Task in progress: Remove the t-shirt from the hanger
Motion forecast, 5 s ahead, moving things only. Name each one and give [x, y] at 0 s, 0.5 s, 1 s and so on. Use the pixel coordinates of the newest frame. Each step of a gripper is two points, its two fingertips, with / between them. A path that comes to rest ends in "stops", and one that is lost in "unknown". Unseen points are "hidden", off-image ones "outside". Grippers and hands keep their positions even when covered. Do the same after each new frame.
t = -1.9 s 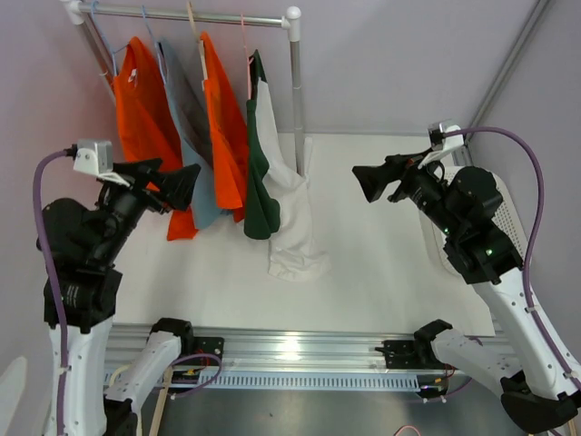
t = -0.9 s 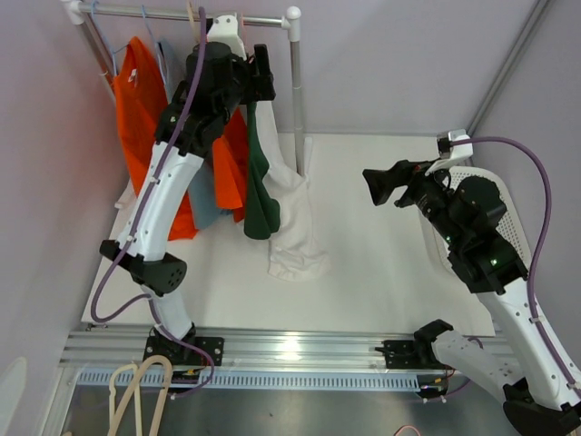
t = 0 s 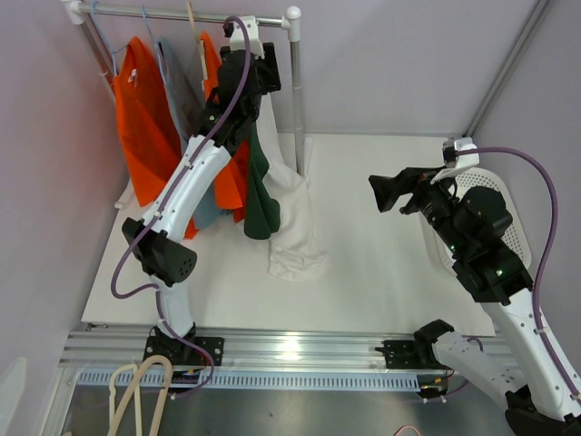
white and green t-shirt: [280, 195] [280, 195] [278, 192] [275, 188] [274, 190] [276, 206] [272, 203] [271, 200] [272, 201] [276, 204] [279, 213]
pink wire hanger: hidden hidden hidden [243, 82] [240, 87] [236, 112] [235, 120] [234, 123] [234, 121] [237, 112] [234, 105]
robot's left gripper: [249, 67]/[273, 65] [253, 62]/[263, 61] [255, 59]/[255, 59] [246, 52]/[246, 52] [235, 49]/[235, 49] [218, 77]/[218, 77] [216, 89]/[216, 89] [217, 91]/[217, 91] [214, 90]/[214, 90] [216, 81]/[216, 81] [214, 66]/[214, 66]
robot's right gripper: [372, 175]/[406, 168] [370, 177]/[404, 170] [369, 178]/[403, 170] [367, 179]/[401, 171] [363, 184]/[395, 175] [328, 212]/[350, 189] [289, 228]/[308, 202] [268, 225]/[288, 198] [280, 215]/[280, 215] [302, 233]/[302, 233] [315, 248]/[315, 248]

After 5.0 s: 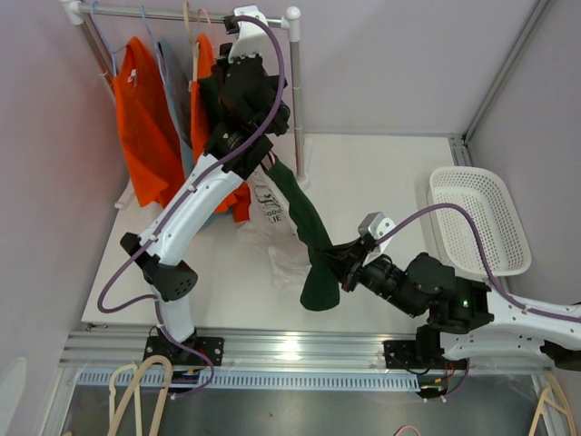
white and green t-shirt: [280, 213] [281, 218] [281, 214] [313, 213] [412, 162] [465, 157] [462, 189] [462, 199] stops
pink wire hanger: [234, 104] [231, 104] [221, 167] [195, 222] [209, 220] [215, 217] [220, 192] [225, 150] [225, 124] [251, 92] [270, 84]
orange t-shirt: [227, 150] [227, 150] [234, 150] [239, 153] stops
robot's left gripper: [213, 66]/[213, 66] [214, 69]/[214, 69] [222, 117]/[222, 117] [194, 180]/[194, 180] [218, 181]/[218, 181] [219, 177]/[219, 177] [212, 154]/[212, 154] [223, 102]/[223, 102] [222, 82]/[222, 82] [254, 50]/[254, 50] [273, 53]/[273, 53]
robot's right gripper: [314, 249]/[314, 249] [311, 260]/[311, 260] [296, 210]/[296, 210] [329, 123]/[329, 123] outside outside [507, 141]/[507, 141] [468, 197]/[487, 217] [472, 125]/[503, 150] [412, 144]/[445, 158] [408, 149]/[442, 159]

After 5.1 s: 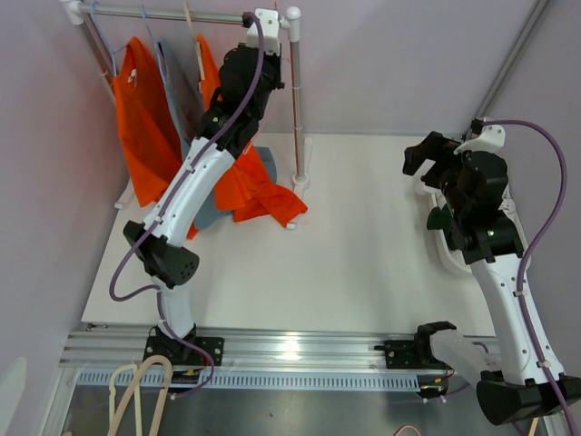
pink wire hanger: [275, 82] [283, 77] [272, 93] [275, 92] [282, 94] [286, 95] [284, 91] [285, 89] [283, 89] [280, 91] [288, 93]
orange t-shirt: [242, 156] [242, 156] [242, 156] [240, 156] [241, 155] [240, 154] [235, 146] [229, 145] [227, 163] [234, 186] [241, 186]
beige hanger: [206, 80] [206, 80] [206, 80] hidden hidden hidden hidden [192, 74] [192, 100] [195, 114] [212, 118]
robot's left gripper: [274, 54]/[274, 54] [242, 44]/[266, 47] [174, 31]/[197, 27] [193, 51]/[211, 48] [196, 53]/[207, 51] [197, 48]/[197, 48] [198, 40]/[198, 40] [191, 35]/[191, 35] [195, 68]/[195, 68] [191, 87]/[191, 87] [204, 94]/[204, 94]
robot's right gripper: [408, 149]/[442, 159] [402, 150]/[436, 159] [391, 151]/[424, 158] [391, 150]/[424, 157] [389, 148]/[423, 156] [389, 149]/[422, 156] [386, 149]/[420, 156] [385, 150]/[418, 156] [352, 168]/[384, 162] [283, 225]/[308, 199] [236, 234]/[261, 207]

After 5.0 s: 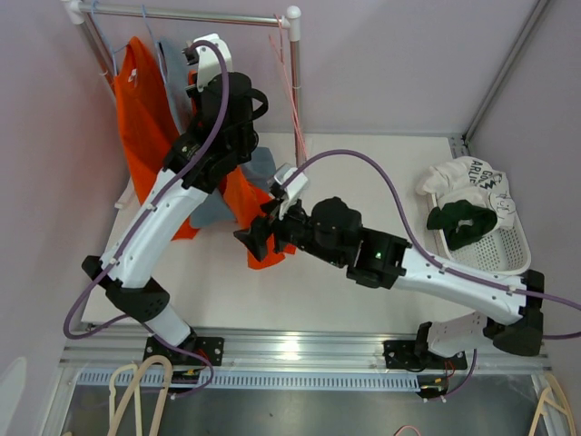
pink wire hanger: [289, 93] [278, 93] [283, 93] [280, 93] [277, 93] [281, 93] [276, 93] [280, 93] [279, 92] [282, 91] [284, 91]
orange t-shirt: [241, 186] [241, 181] [249, 183] [250, 195] [245, 192] [249, 192] [260, 208] [286, 225] [288, 230] [280, 236] [280, 242]
beige hanger: [213, 118] [213, 110] [217, 107] [213, 110] [202, 138] [208, 150] [165, 220] [159, 249] [162, 233] [175, 182] [192, 128]
robot's left gripper: [204, 94]/[204, 94] [205, 81]/[205, 81] [208, 84]/[208, 84] [211, 85]/[211, 85] [190, 111]/[190, 111] [206, 107]/[206, 107] [177, 178]/[177, 178] [174, 213]/[174, 213] [153, 214]/[153, 214] [176, 142]/[176, 142] [183, 92]/[183, 92]
robot's right gripper: [235, 231]/[258, 207] [247, 219]/[247, 219] [274, 235]/[274, 235] [271, 243]/[271, 243] [279, 203]/[279, 203] [274, 223]/[274, 223] [309, 199]/[309, 199] [344, 203]/[344, 203] [343, 213]/[343, 213] [287, 250]/[314, 239] [284, 243]/[286, 242]

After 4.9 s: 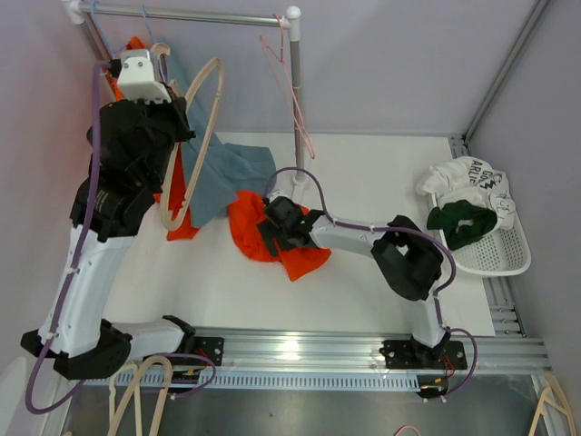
orange t-shirt: [276, 234] [290, 261] [414, 145] [496, 151] [478, 206] [475, 221] stops
beige hanger: [189, 136] [201, 105] [227, 89] [232, 84] [242, 82] [235, 83] [241, 82] stops
robot's left gripper: [182, 99]/[182, 99] [199, 69]/[199, 69] [227, 57]/[227, 57] [230, 50]/[230, 50] [243, 50]/[243, 50] [234, 47]/[250, 48] [179, 16]/[203, 14] [165, 44]/[182, 38] [148, 46]/[165, 40] [154, 51]/[167, 46] [151, 48]/[151, 48]
robot's right gripper: [274, 249]/[297, 238] [314, 255]/[315, 254] [438, 130]/[440, 130] [536, 121]/[538, 122] [488, 169]/[517, 193] [480, 132]/[512, 156] [454, 115]/[488, 136] [451, 116]/[485, 136] [439, 113]/[473, 131] [428, 103]/[463, 120] [421, 105]/[457, 121]

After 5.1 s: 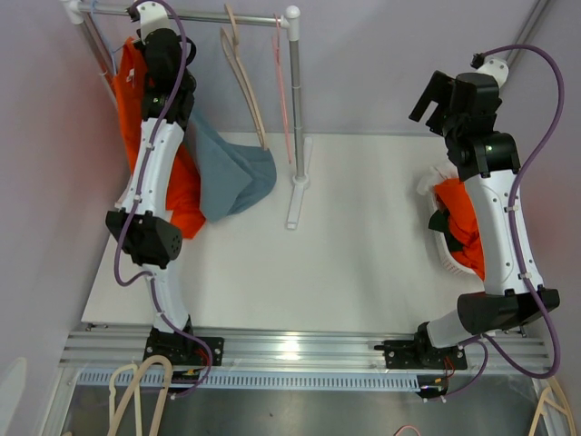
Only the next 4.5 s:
grey-blue t-shirt: [217, 154] [217, 153] [219, 153] [219, 165] [210, 189] [207, 209] [213, 218] [215, 222] [219, 212] [222, 212]
light blue wire hanger: hidden hidden hidden [177, 96] [179, 119] [180, 142] [177, 152] [172, 150] hidden hidden
robot's left gripper: [151, 48]/[151, 48] [149, 41]/[149, 41] [159, 31]/[159, 31] [172, 69]/[172, 69] [159, 90]/[159, 90] [176, 127]/[176, 127] [155, 125]/[155, 125] [163, 119]/[163, 119] [156, 112]/[156, 112] [165, 102]/[165, 102]
robot's right gripper: [421, 106]/[457, 121] [420, 106]/[456, 121] [418, 112]/[453, 127] [412, 121]/[448, 133] [407, 129]/[443, 140] [348, 162]/[381, 157] [283, 226]/[311, 204] [227, 263]/[253, 234] [210, 239]/[215, 234] [224, 243]/[224, 243]

